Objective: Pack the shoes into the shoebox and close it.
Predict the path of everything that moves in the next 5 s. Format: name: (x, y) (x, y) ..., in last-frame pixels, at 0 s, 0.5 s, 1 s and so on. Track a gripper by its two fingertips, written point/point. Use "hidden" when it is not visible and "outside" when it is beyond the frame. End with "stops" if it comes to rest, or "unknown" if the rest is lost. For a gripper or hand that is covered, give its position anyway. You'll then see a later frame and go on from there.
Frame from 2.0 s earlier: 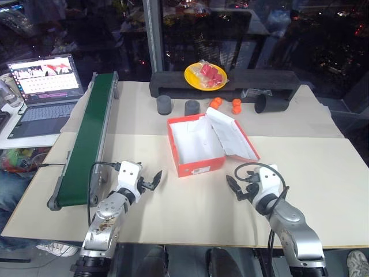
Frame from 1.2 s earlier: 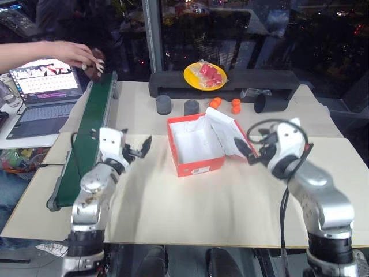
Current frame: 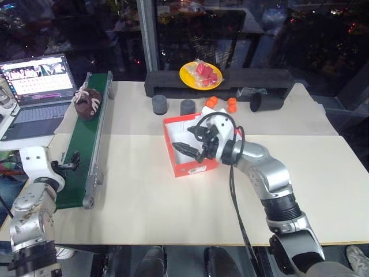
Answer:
brown shoe with pink laces: (88, 103) (79, 123) (81, 132) (168, 55) (222, 61) (212, 54) (191, 102) (184, 120) (195, 140) (194, 140) (193, 141)
left gripper: (46, 151)/(77, 151) (58, 139)/(85, 143) (69, 137)/(91, 142) (152, 76)/(174, 81) (209, 81)/(227, 87) (186, 85)/(207, 92) (130, 106)/(153, 116) (128, 116)/(151, 128) (130, 122)/(154, 134) (131, 124)/(155, 136) (109, 128)/(134, 136)
right gripper: (172, 144)/(187, 129) (176, 140)/(192, 125) (188, 135)/(205, 121) (195, 51)/(203, 50) (225, 32)/(228, 52) (211, 39)/(213, 53) (187, 92)/(191, 92) (178, 112)/(183, 107) (186, 130)/(191, 124) (175, 111)/(184, 101) (166, 99)/(180, 85)

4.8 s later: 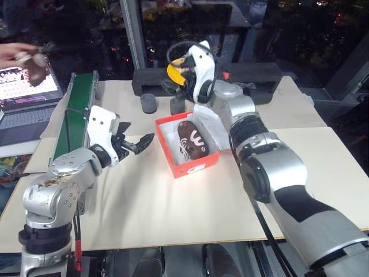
brown shoe with pink laces: (35, 69) (65, 83) (77, 97) (76, 113) (72, 129) (89, 117) (155, 95) (199, 92) (212, 96) (214, 96) (206, 95)
left gripper: (131, 122)/(155, 134) (75, 137)/(103, 140) (56, 136)/(85, 138) (62, 125)/(91, 130) (62, 128)/(83, 131) (78, 113)/(95, 115) (144, 94)/(158, 99) (192, 89)/(203, 94) (205, 92)/(217, 97) (206, 92)/(218, 97) (157, 89)/(174, 91)
right gripper: (161, 84)/(175, 70) (174, 122)/(188, 107) (181, 142)/(196, 126) (184, 149)/(199, 134) (190, 150)/(205, 135) (191, 141)/(206, 126) (200, 103)/(210, 96) (222, 82)/(224, 89) (220, 78)/(222, 91) (223, 83)/(223, 92) (215, 82)/(217, 88)

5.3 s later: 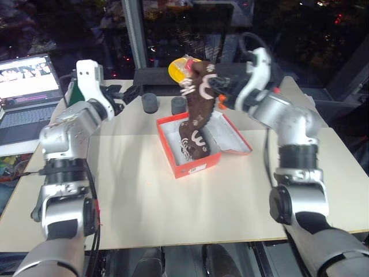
brown shoe with pink laces: (195, 141) (195, 143) (196, 144) (197, 148) (197, 152) (198, 152) (196, 151) (193, 150) (191, 148) stops
brown shoe with pink laces: (201, 95) (188, 120) (182, 143) (183, 152) (184, 156) (184, 156) (183, 155) (181, 155) (179, 155) (181, 157) (183, 157)
red shoebox with hinged lid: (199, 141) (199, 142) (199, 143) (199, 147) (199, 150) (198, 151) (195, 150) (193, 149) stops
left gripper: (122, 86)/(142, 87) (125, 104)/(144, 108) (130, 117)/(149, 122) (136, 122)/(155, 128) (139, 123)/(157, 130) (142, 124)/(161, 131) (142, 128)/(159, 137) (137, 135)/(153, 148) (132, 142)/(146, 158) (139, 143)/(152, 160) (154, 136)/(164, 155)
right gripper: (208, 81)/(212, 85) (189, 108)/(193, 107) (180, 133)/(185, 129) (179, 145)/(184, 140) (179, 152)/(185, 148) (182, 150)/(187, 145) (180, 151)/(185, 145) (176, 152)/(181, 146) (172, 154)/(177, 147) (185, 143)/(191, 138) (216, 136)/(226, 129)

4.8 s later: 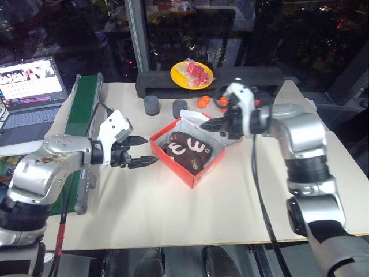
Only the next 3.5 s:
brown shoe with pink laces: (191, 147) (190, 147) (189, 147) (184, 142) hidden hidden hidden hidden
red shoebox with hinged lid: (193, 147) (192, 147) (190, 147) (187, 133) (184, 138) (182, 145) stops
left gripper: (148, 141)/(159, 159) (164, 130)/(171, 151) (166, 126)/(173, 147) (162, 127)/(170, 149) (160, 129)/(168, 149) (159, 130)/(167, 149) (156, 136)/(169, 150) (153, 141)/(171, 151)
right gripper: (200, 126)/(210, 121) (241, 150)/(250, 141) (236, 156)/(237, 142) (225, 129)/(228, 122) (203, 133)/(209, 125) (184, 144)/(193, 134) (217, 153)/(231, 145) (250, 161)/(270, 156)

